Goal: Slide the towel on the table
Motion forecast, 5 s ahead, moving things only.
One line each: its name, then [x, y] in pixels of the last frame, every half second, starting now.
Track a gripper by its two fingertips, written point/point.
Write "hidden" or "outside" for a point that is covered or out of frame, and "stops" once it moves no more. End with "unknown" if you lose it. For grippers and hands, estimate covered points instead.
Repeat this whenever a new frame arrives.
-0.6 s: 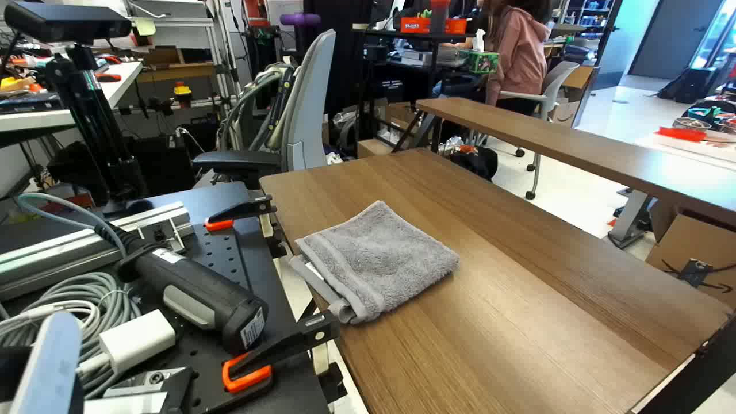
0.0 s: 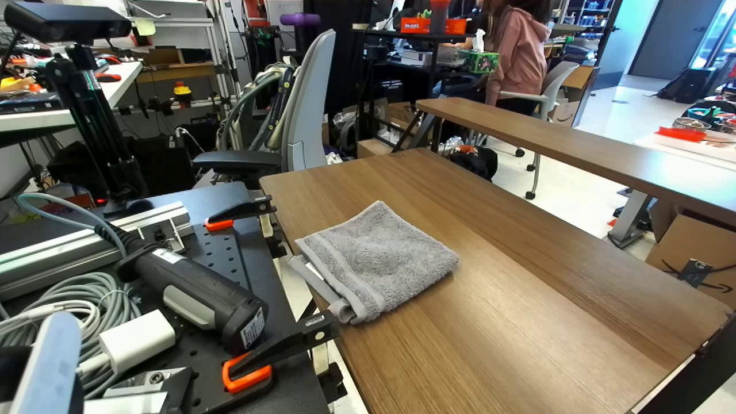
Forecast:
folded gray towel: [375, 261] [375, 261] [375, 261] [375, 261] [375, 261] [375, 261] [376, 261] [407, 234] [420, 219] [432, 204] [442, 192]
gripper: outside outside [313, 79]/[297, 77] [362, 156]/[347, 139] [382, 209]/[372, 181] [375, 261]/[372, 224] [360, 290]/[365, 250] [397, 261]/[397, 228] [421, 251]/[421, 224] [431, 228]/[432, 205] [437, 193]/[436, 174]

